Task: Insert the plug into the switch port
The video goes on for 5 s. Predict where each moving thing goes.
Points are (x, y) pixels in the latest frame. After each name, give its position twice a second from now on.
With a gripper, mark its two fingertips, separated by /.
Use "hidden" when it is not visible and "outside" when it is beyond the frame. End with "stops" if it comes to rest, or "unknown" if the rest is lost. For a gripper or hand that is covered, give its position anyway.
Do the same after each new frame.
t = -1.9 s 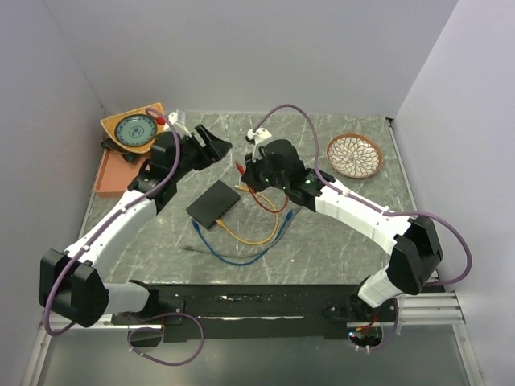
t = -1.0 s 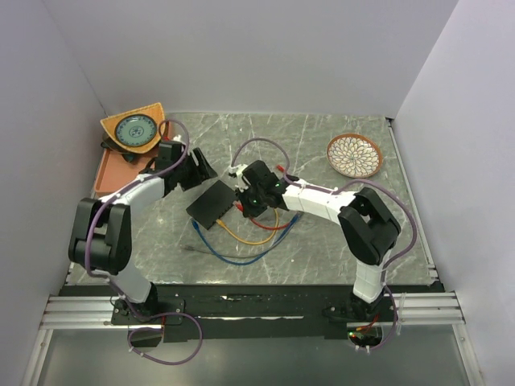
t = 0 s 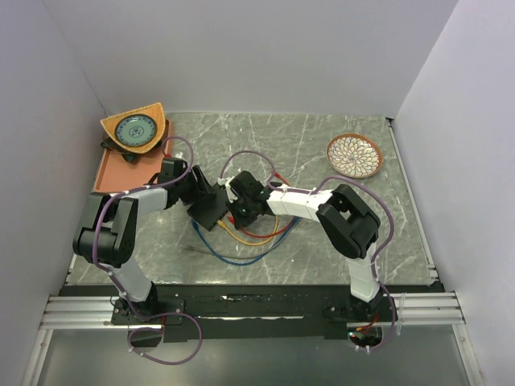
red cable: (272, 213) (270, 213) (270, 213) (270, 213) (270, 213) (269, 211) (269, 210) (267, 205) (263, 201) (261, 199) (258, 197)

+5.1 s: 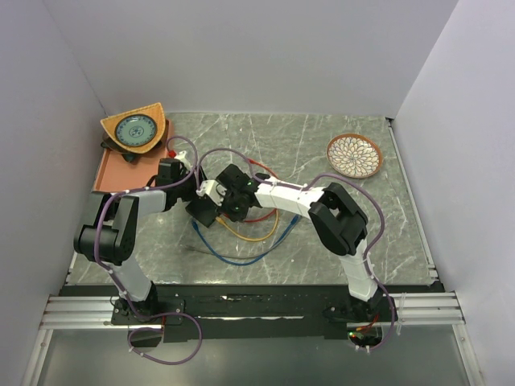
black network switch: (212, 202) (212, 200) (215, 201) (218, 203) (221, 205) (223, 207) (223, 206) (222, 205) (220, 202) (218, 201) (212, 202)
red cable: (257, 197) (257, 198) (257, 199) (260, 201) (264, 204) (267, 204) (266, 201) (264, 199) (264, 198) (264, 197) (261, 194)
yellow cable: (253, 216) (254, 215) (255, 215) (258, 218) (262, 220) (264, 222) (263, 222) (262, 221) (262, 219) (261, 217) (258, 212)
robot's left gripper: (202, 194)/(216, 191) (202, 193)/(214, 190) (205, 194)/(218, 192) (217, 199)/(229, 199) (216, 199)/(228, 199) (215, 199)/(228, 199) (213, 198)/(227, 198) (215, 197)/(227, 197) (213, 194)/(224, 193) (213, 193)/(223, 193) (198, 197)/(213, 193)
robot's right gripper: (232, 220)/(232, 220) (232, 221)/(232, 221) (233, 223)/(233, 223) (242, 230)/(242, 230) (243, 228)/(243, 228) (245, 226)/(245, 226) (243, 225)/(243, 225) (242, 223)/(242, 223) (240, 219)/(240, 219) (240, 219)/(240, 219) (234, 213)/(235, 212)

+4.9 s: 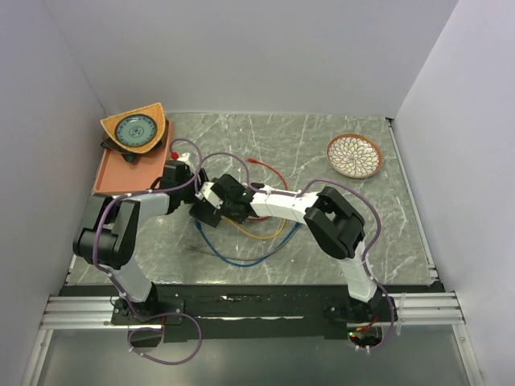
blue cable: (249, 245) (249, 245) (249, 245) (249, 245) (249, 245) (250, 241) (257, 217) (284, 181) (280, 203) (270, 207) (265, 206)
grey cable: (252, 244) (252, 244) (252, 244) (252, 244) (252, 244) (254, 242) (258, 229) (259, 211) stops
robot's left gripper: (202, 196)/(216, 193) (189, 200)/(206, 193) (177, 177)/(200, 167) (161, 173)/(183, 161) (149, 180)/(169, 165) (148, 181)/(168, 166) (156, 183)/(175, 169) (166, 179)/(183, 165) (186, 175)/(201, 165) (212, 179)/(222, 172) (222, 177)/(230, 173)
robot's right gripper: (237, 215)/(237, 215) (231, 212)/(241, 195) (221, 203)/(238, 182) (199, 241)/(212, 220) (201, 246)/(208, 235) (206, 242)/(206, 242) (228, 211)/(228, 211) (276, 150)/(276, 150) (258, 185)/(258, 185) (245, 200)/(245, 200) (244, 198)/(244, 198)

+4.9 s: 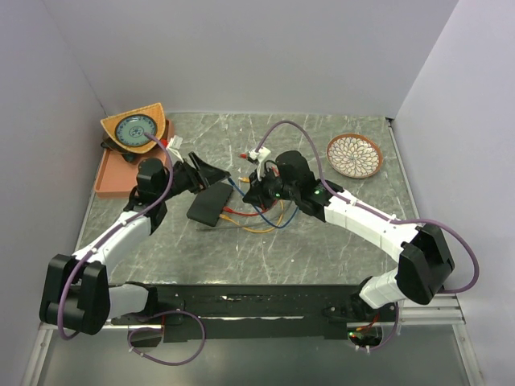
blue cable: (266, 206) (264, 207) (263, 207) (262, 207) (262, 207) (262, 207) (262, 207) (262, 207) (262, 208) (266, 208) (291, 205)
robot's left gripper: (221, 177)/(229, 173) (226, 177)/(230, 175) (227, 173)/(227, 173) (229, 174)/(229, 174) (229, 174)/(229, 174) (228, 174)/(229, 174) (228, 173)/(228, 173) (228, 173)/(229, 173) (228, 172)/(229, 172) (224, 168)/(233, 168) (220, 163)/(234, 162)
robot's right gripper: (244, 198)/(244, 198) (241, 200)/(241, 200) (235, 203)/(241, 195) (229, 186)/(236, 180) (227, 183)/(229, 180) (225, 185)/(228, 181) (223, 187)/(226, 184) (222, 186)/(224, 184) (223, 185)/(223, 185) (229, 186)/(229, 186) (262, 184)/(263, 183)

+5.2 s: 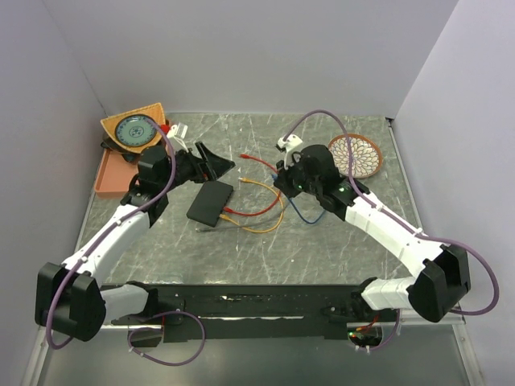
blue cable: (303, 203) (307, 210) (296, 205) (291, 204) (291, 206) (290, 205) (287, 202) stops
robot's left gripper: (218, 164)/(233, 162) (189, 174)/(206, 163) (186, 190)/(203, 177) (187, 193)/(203, 181) (191, 195)/(205, 185) (193, 195)/(205, 186) (194, 195)/(206, 187) (196, 195)/(208, 187) (198, 193)/(209, 186) (203, 192)/(214, 185) (205, 191)/(216, 186)
robot's right gripper: (275, 183)/(277, 182) (271, 191)/(273, 190) (250, 186)/(252, 185) (241, 203)/(242, 201) (242, 205)/(243, 204) (240, 207)/(241, 205) (235, 206)/(236, 204) stops

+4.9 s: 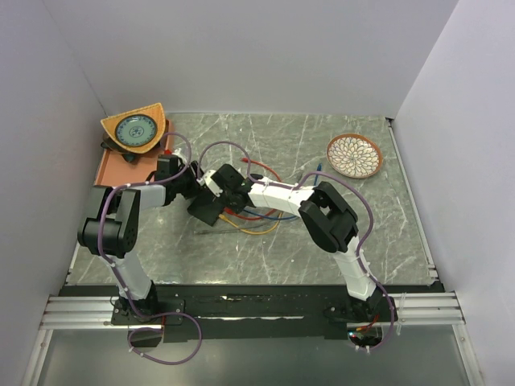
black network switch: (212, 201) (214, 202) (214, 205) (213, 210) stops
robot's left gripper: (205, 191)/(216, 186) (207, 192)/(216, 187) (209, 195)/(218, 191) (205, 200)/(217, 195) (195, 196)/(214, 187) (185, 185)/(207, 175) (179, 181)/(201, 171) (179, 186)/(198, 174) (180, 188)/(198, 176) stops
robot's right gripper: (235, 208)/(235, 206) (235, 209)/(236, 207) (237, 213)/(238, 212) (236, 214)/(237, 213) (221, 209)/(229, 197) (216, 206)/(230, 185) (222, 208)/(236, 186) (217, 237)/(225, 214) (221, 245)/(226, 228) (225, 240)/(225, 240) (218, 228)/(218, 228)

